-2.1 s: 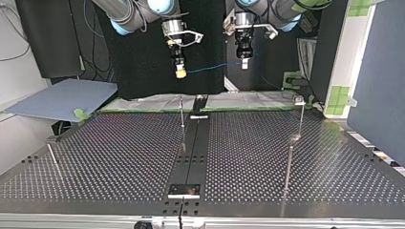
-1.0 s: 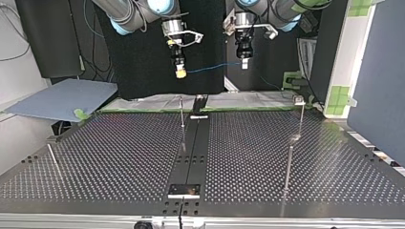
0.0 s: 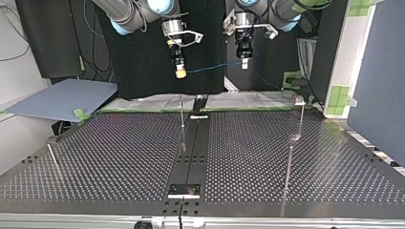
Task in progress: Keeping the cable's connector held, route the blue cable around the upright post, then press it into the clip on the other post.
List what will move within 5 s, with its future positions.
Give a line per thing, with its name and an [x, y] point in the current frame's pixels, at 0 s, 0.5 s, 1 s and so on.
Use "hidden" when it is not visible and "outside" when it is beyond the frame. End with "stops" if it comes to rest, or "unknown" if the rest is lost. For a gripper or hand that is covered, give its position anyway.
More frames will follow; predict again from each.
blue cable with connector: [227, 64] [227, 64] [227, 64] [227, 68] [228, 71] [233, 83] [240, 102] [250, 118] [260, 134] [269, 145] [278, 151]
robot's left gripper: [244, 66] [244, 66] [244, 66] [249, 67] [252, 67] [256, 69] [263, 81] [274, 99] [292, 122] [321, 143] [330, 163]
robot's right gripper: [181, 73] [181, 73] [181, 73] [176, 69] [175, 68] [180, 81] [185, 96] [191, 108] [200, 116] [203, 133] [206, 149]

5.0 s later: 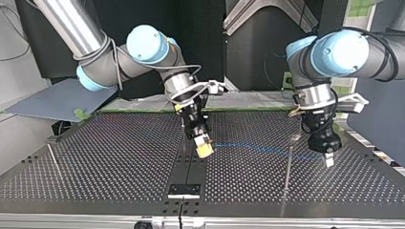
blue cable with connector: [278, 151] [285, 165] [275, 166] [269, 161] [262, 155] [257, 146] [254, 140] [251, 138] [250, 136] [248, 134] [246, 131]
robot's left gripper: [330, 163] [347, 180] [325, 175] [308, 169] [304, 167] [296, 159] [288, 155] stops
robot's right gripper: [206, 149] [215, 157] [218, 161] [219, 150] [213, 129] [209, 116] [206, 102] [203, 96] [199, 91] [192, 85] [187, 76]

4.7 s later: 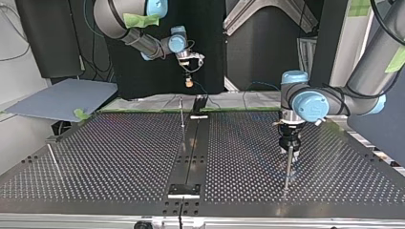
robot's left gripper: [289, 155] [289, 155] [289, 155] [290, 155] [291, 155] [291, 155] [292, 155] [294, 154] [293, 150] [292, 147] [299, 140]
robot's right gripper: [189, 82] [185, 71] [179, 60] [176, 64] [172, 64] [165, 68] [163, 79] [156, 86] [153, 92] [154, 89] [154, 87]

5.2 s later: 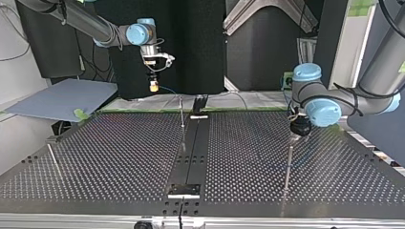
robot's left gripper: [300, 136] [298, 128] [300, 127] [297, 125] [289, 118] [283, 108] [285, 102] [274, 100] [260, 100] [252, 99] [270, 97]

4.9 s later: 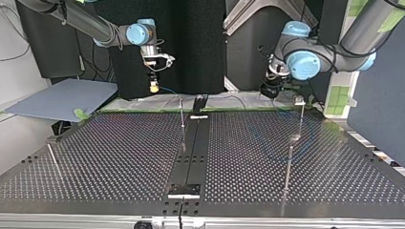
robot's left gripper: [266, 99] [279, 92] [271, 91] [280, 89] [299, 97] [315, 104] [314, 120] [307, 131] [299, 126] [294, 125] [295, 126]

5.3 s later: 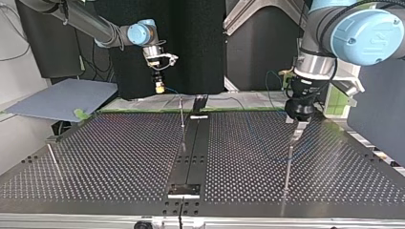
robot's left gripper: [294, 126] [304, 123] [316, 124] [311, 126] [281, 126] [260, 127] [240, 129] [228, 126] [241, 131] [252, 137] [255, 137]

